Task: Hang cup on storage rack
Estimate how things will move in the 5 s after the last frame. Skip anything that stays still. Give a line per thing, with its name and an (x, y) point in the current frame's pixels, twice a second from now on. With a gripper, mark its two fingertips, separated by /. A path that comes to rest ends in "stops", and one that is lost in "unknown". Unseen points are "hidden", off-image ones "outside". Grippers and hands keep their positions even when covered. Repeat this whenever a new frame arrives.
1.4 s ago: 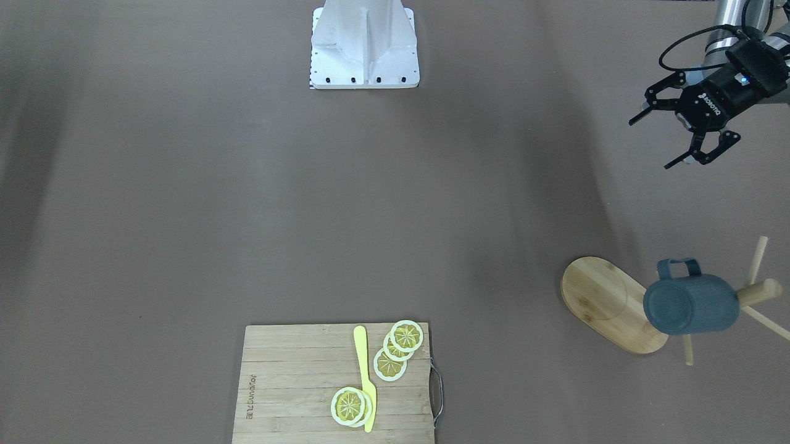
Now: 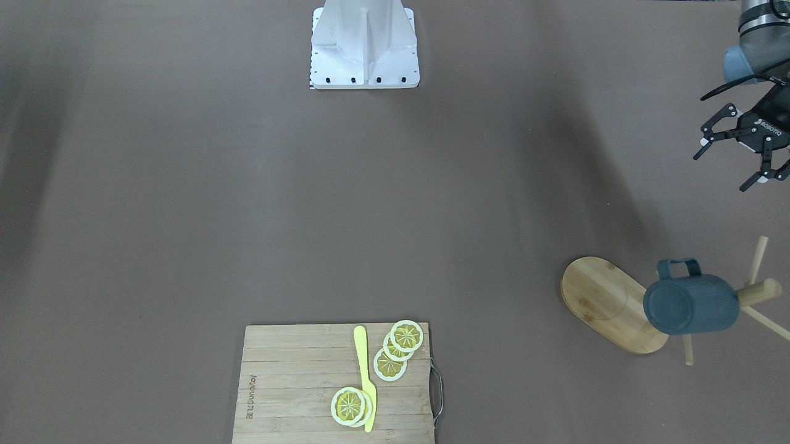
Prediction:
robot's left gripper: (738, 190)/(695, 161) (782, 190)/(731, 164) outside/(780, 159) outside outside outside outside outside outside outside outside

